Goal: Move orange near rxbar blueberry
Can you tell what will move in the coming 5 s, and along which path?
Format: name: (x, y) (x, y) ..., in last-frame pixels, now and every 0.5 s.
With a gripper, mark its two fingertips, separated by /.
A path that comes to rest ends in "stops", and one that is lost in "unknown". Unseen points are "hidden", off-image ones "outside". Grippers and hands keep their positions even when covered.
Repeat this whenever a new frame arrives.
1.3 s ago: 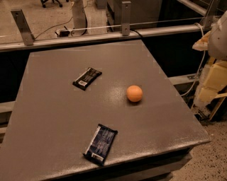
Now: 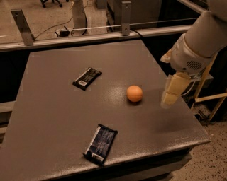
orange: (134, 94) (134, 94) (134, 94) (134, 94) (134, 94) (135, 94) (136, 96) (134, 99) (132, 110) (129, 122) (127, 123)
robot gripper: (165, 106)/(161, 59) (153, 111)/(149, 67) (142, 114)/(139, 72) (138, 111)/(136, 77) (132, 104)/(132, 87) (133, 104)/(132, 86) (135, 108)/(132, 87) (133, 111)/(130, 90) (132, 123)/(127, 100) (130, 135)/(124, 112) (127, 137)/(121, 113)

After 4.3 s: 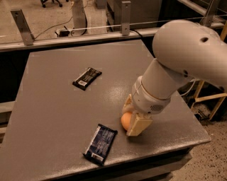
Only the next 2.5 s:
robot gripper: (131, 134)/(124, 111) (128, 136)/(122, 113) (129, 141)/(121, 113) (135, 143)/(122, 109) (147, 141)/(129, 96) (159, 138)/(135, 84)

